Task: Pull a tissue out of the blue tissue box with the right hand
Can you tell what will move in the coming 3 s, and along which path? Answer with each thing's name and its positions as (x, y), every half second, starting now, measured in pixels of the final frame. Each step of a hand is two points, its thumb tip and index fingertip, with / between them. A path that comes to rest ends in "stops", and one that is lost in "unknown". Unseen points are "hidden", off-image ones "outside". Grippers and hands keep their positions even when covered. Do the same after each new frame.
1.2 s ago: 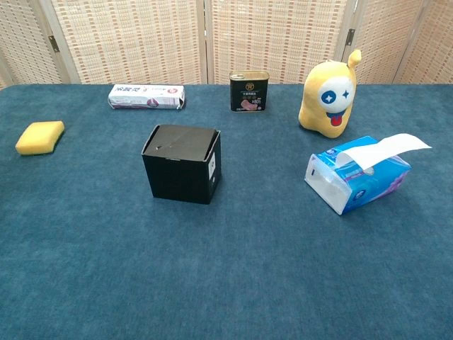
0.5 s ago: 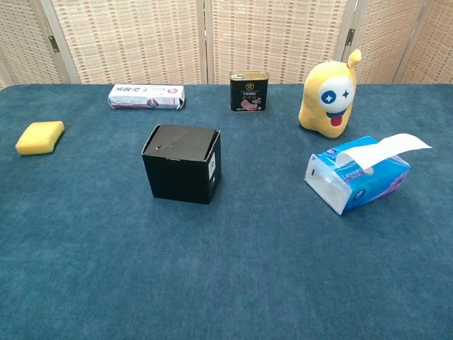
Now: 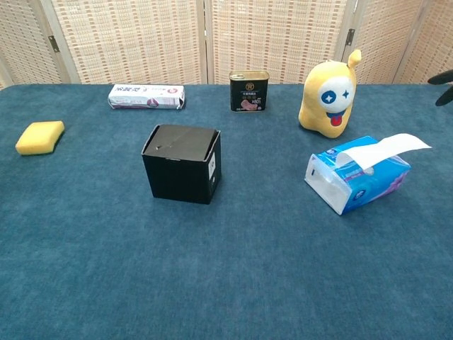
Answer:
white tissue: (377, 151) (375, 152) (381, 140) (407, 153) (433, 199) (439, 237) hidden
right hand: (452, 170)/(437, 104) (404, 161)/(396, 131) (406, 130)/(417, 122) outside outside outside outside

